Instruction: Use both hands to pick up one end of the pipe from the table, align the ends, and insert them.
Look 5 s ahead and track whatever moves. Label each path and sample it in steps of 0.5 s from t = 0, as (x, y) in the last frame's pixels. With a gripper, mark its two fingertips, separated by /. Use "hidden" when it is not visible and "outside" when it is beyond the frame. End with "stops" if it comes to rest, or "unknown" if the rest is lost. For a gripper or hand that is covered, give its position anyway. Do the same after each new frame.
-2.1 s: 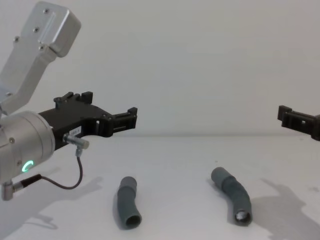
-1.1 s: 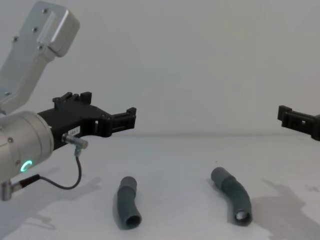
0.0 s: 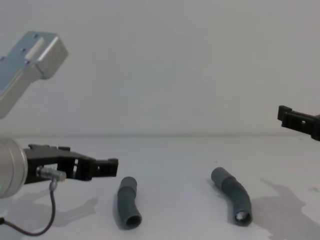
robot's left gripper: (69, 151)/(114, 165) (86, 161)/(129, 177) (95, 172)/(138, 187) (102, 176)/(144, 189) (110, 176)/(152, 188) (110, 179)/(152, 191) (107, 184)/(149, 197) (112, 192)/(149, 203) (115, 193)/(148, 203) (117, 195)/(146, 203) (118, 196)/(143, 203)

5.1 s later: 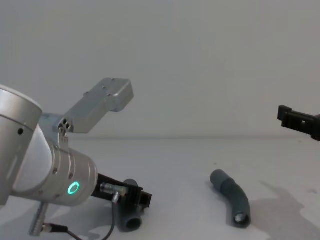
gray hose with white connector: (128, 203) (127, 204) (126, 205) (126, 202) (128, 183) (129, 153) (131, 123) (131, 121) (125, 128) (121, 131) (121, 135)
robot's left gripper: (119, 196)/(143, 203) (121, 196)/(142, 201) (122, 201)/(138, 205) (123, 201)/(138, 205) (125, 164)/(140, 168) (129, 123)/(142, 127) (138, 108)/(150, 113) (143, 115)/(152, 122) (138, 123)/(144, 132) (134, 127)/(139, 136) (134, 131)/(138, 140)
robot's right gripper: (280, 110)/outside (280, 110)/outside (280, 110)/outside (280, 110)/outside (280, 110)/outside (280, 110)/outside (263, 101)/(308, 94) (226, 107)/(269, 98) (223, 141)/(266, 127) (228, 169)/(269, 152) (225, 179)/(266, 162)

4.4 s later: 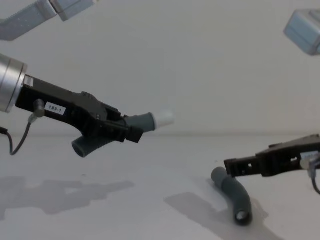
gray hose with white connector: (122, 130) (121, 134) (121, 138) (120, 139) (119, 140) (118, 140) (118, 141) (117, 139) (117, 137) (115, 136) (111, 139)
gray corrugated hose with socket: (235, 194) (235, 194) (235, 194) (235, 194) (236, 194) (238, 194) (243, 194) (241, 178) (234, 153) (226, 128) (218, 104)
robot's left gripper: (135, 126)/(140, 135) (133, 130)/(138, 139) (134, 134)/(139, 143) (134, 135)/(138, 144) (132, 136)/(137, 145) (131, 136)/(136, 145) (131, 137)/(135, 146) (130, 137)/(135, 146) (131, 131)/(135, 140) (131, 131)/(134, 141) (129, 134)/(130, 145)
robot's right gripper: (227, 165)/(269, 148) (225, 178)/(267, 161) (222, 181)/(263, 165) (219, 189)/(259, 173) (220, 197)/(260, 181) (228, 197)/(253, 187) (239, 195)/(249, 192) (238, 189)/(246, 185) (228, 158)/(235, 154) (217, 126)/(224, 121) (209, 107)/(214, 100)

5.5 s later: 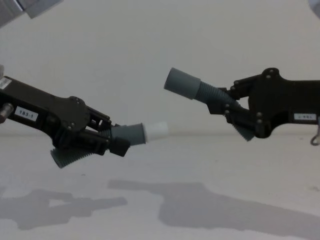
gray hose with white connector: (109, 140) (108, 142) (108, 144) (109, 147) (112, 150) (115, 154) (122, 160) (126, 163) (128, 165) (131, 165) (136, 164)
gray corrugated hose with socket: (213, 100) (218, 114) (223, 128) (227, 139) (231, 149) (234, 157) (234, 157) (236, 157) (237, 157) stops
robot's left gripper: (126, 137)/(127, 148) (124, 138)/(125, 149) (124, 140)/(125, 151) (126, 142)/(127, 153) (128, 146)/(128, 157) (134, 151)/(134, 162) (140, 157)/(141, 168) (143, 160)/(143, 171) (144, 162)/(144, 173) (147, 162)/(148, 173) (152, 161)/(152, 172)
robot's right gripper: (210, 104)/(212, 96) (221, 125)/(222, 115) (222, 137)/(222, 127) (225, 146)/(224, 135) (232, 158)/(231, 148) (233, 162)/(232, 152) (234, 162)/(233, 152) (236, 162)/(235, 152) (237, 162)/(236, 152) stops

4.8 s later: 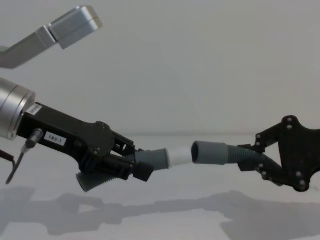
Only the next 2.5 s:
gray hose with white connector: (134, 164) (138, 163) (141, 160) (149, 158) (151, 157) (155, 158)
robot's left gripper: (150, 161)/(150, 173) (154, 160)/(154, 171) (157, 157)/(157, 168) (165, 156)/(166, 167) (167, 155)/(168, 165) (171, 155)/(172, 166)

